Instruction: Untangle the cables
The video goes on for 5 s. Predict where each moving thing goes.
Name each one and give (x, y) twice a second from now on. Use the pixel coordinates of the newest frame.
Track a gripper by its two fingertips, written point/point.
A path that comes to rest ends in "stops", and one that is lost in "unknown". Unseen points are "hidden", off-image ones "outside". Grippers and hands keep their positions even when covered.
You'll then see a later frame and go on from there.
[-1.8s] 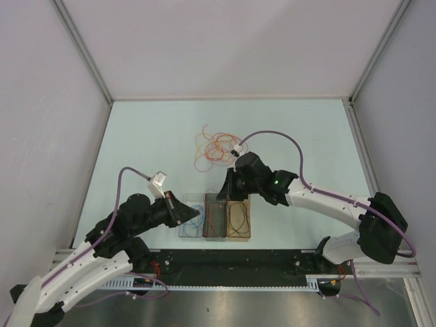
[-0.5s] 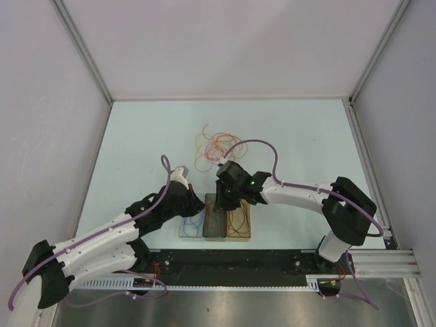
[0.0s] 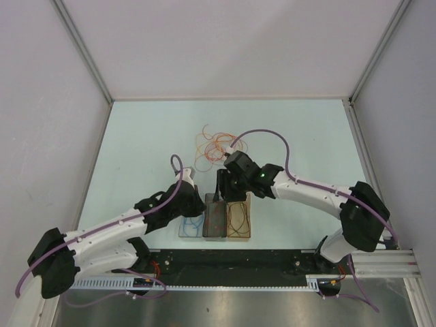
robot's left gripper: (205, 206)/(205, 206) (213, 205)/(213, 205) (212, 213)/(212, 213) (211, 210)/(217, 210) (207, 210)/(215, 211) (208, 211)/(216, 211) (204, 214)/(212, 215) (215, 212)/(216, 212) (218, 214)/(218, 214) stops
robot's right gripper: (215, 200)/(226, 200) (227, 185)/(237, 185) (227, 188)/(235, 188) (226, 187)/(234, 187) (220, 186)/(227, 186) (216, 195)/(219, 194) (215, 203)/(215, 203) (221, 182)/(229, 182) (226, 181)/(234, 179) (222, 192)/(230, 189) (220, 198)/(226, 196)

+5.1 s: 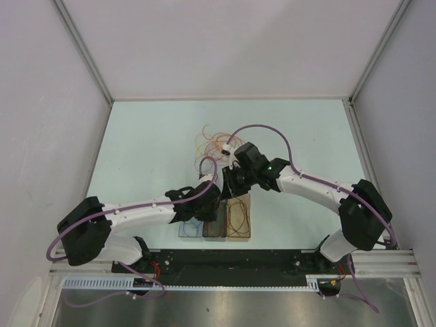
short red cable: (215, 215) (215, 215) (215, 217) (215, 217) (215, 217) (215, 217) (215, 217) (215, 217) (215, 217) (212, 219) (206, 222)
blue cable: (193, 221) (193, 221) (193, 221) (193, 221) (193, 221) (193, 221) (193, 221) (193, 221) (193, 221) (190, 222) (184, 224)
dark brown cable: (238, 217) (238, 217) (238, 217) (238, 217) (238, 217) (238, 217) (238, 217) (238, 217) (238, 217) (235, 219) (229, 223)
three-compartment plastic tray: (215, 217) (215, 217) (215, 217) (215, 217) (215, 217) (215, 217) (215, 217) (215, 217) (215, 217) (212, 218) (206, 221)
robot's left gripper: (216, 216)/(216, 216) (212, 212)/(221, 213) (201, 202)/(211, 203) (205, 211)/(205, 211) (209, 216)/(209, 216) (203, 215)/(211, 216) (198, 211)/(203, 211) (202, 212)/(203, 212) (207, 214)/(207, 214) (212, 222)/(212, 222) (202, 225)/(212, 225)
robot's right gripper: (222, 198)/(224, 197) (223, 196)/(223, 196) (227, 199)/(227, 199) (229, 199)/(229, 199) (226, 196)/(226, 196) (231, 193)/(231, 193) (233, 196)/(233, 196) (233, 196)/(233, 196) (232, 196)/(232, 196) (216, 201)/(216, 201) (213, 206)/(213, 206)

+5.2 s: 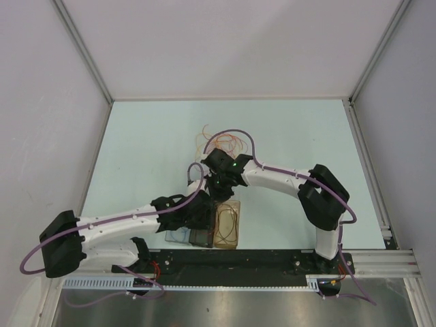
yellow cable: (215, 146) (215, 146) (215, 146) (215, 146) (215, 146) (215, 146) (216, 147) (220, 146) (230, 129) (219, 116) (210, 96)
robot's left gripper: (200, 222)/(213, 223) (194, 209)/(209, 210) (176, 205)/(195, 204) (172, 182)/(192, 179) (204, 151)/(217, 151) (221, 142)/(230, 142) (217, 143)/(226, 143) (220, 147)/(220, 147) (234, 95)/(234, 95) (210, 60)/(210, 60) (206, 28)/(206, 28)
robot's right gripper: (212, 207)/(212, 207) (205, 206)/(205, 206) (202, 214)/(208, 212) (209, 175)/(227, 172) (242, 176)/(261, 176) (246, 176)/(264, 176) (245, 176)/(262, 176) (244, 177)/(260, 177) (254, 167)/(271, 170) (268, 153)/(284, 157) (248, 143)/(262, 150)

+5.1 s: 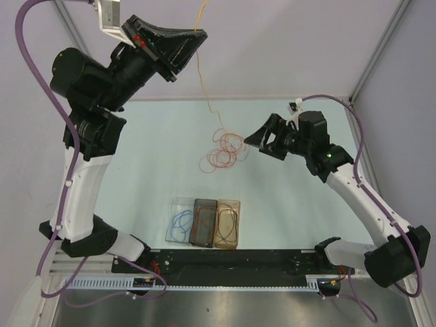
yellow cable: (208, 94) (214, 102) (214, 109) (214, 114) (215, 118) (218, 124) (216, 128) (234, 176) (228, 209) (220, 223) (217, 230)
robot's left gripper: (204, 31)/(204, 31) (217, 62)/(217, 62) (212, 73)/(212, 73) (216, 80)/(216, 80) (213, 92)/(213, 92) (204, 118)/(204, 118) (212, 142)/(212, 142) (222, 173)/(222, 173) (225, 198)/(225, 198) (223, 210)/(223, 210) (233, 219)/(233, 219)
robot's right gripper: (246, 140)/(259, 148) (236, 121)/(242, 139) (227, 119)/(230, 139) (221, 124)/(223, 135) (221, 123)/(221, 123) (214, 69)/(214, 69) (206, 95)/(206, 95) (223, 148)/(223, 148) (217, 187)/(217, 187) (201, 213)/(201, 213) (203, 230)/(203, 230)

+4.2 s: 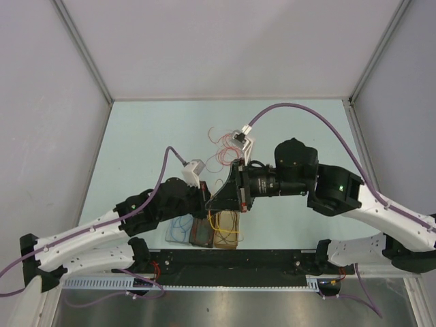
yellow cable: (221, 220) (219, 227) (216, 233) (215, 237) (219, 234) (222, 231) (228, 226) (234, 221) (237, 222) (235, 227) (234, 230)
robot's left gripper: (224, 206)/(224, 206) (227, 213)/(227, 213) (231, 218)/(231, 218) (214, 221)/(214, 221) (211, 221)/(211, 221) (210, 212)/(210, 212) (224, 198)/(224, 198) (234, 206)/(234, 206) (237, 200)/(237, 200) (227, 210)/(227, 210) (229, 219)/(229, 219)
robot's right gripper: (206, 204)/(206, 204) (201, 221)/(201, 221) (199, 236)/(199, 236) (187, 232)/(187, 232) (217, 210)/(217, 210) (220, 204)/(220, 204) (220, 211)/(220, 211) (226, 218)/(229, 218) (230, 210)/(240, 210) (247, 200)/(258, 201) (253, 199)/(264, 200)

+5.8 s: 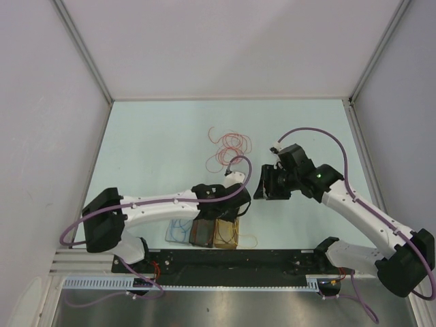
yellow cable: (234, 232) (234, 233) (236, 235) (236, 235) (230, 233) (224, 229) (221, 228) (224, 228) stops
robot's left gripper: (223, 211)/(233, 214) (219, 209)/(231, 213) (227, 212)/(239, 216) (232, 221)/(235, 222) (231, 214)/(231, 214) (217, 208)/(217, 208) (213, 206)/(213, 206) (222, 209)/(222, 209) (229, 217)/(229, 217) (231, 222)/(232, 222) (220, 210)/(238, 214)

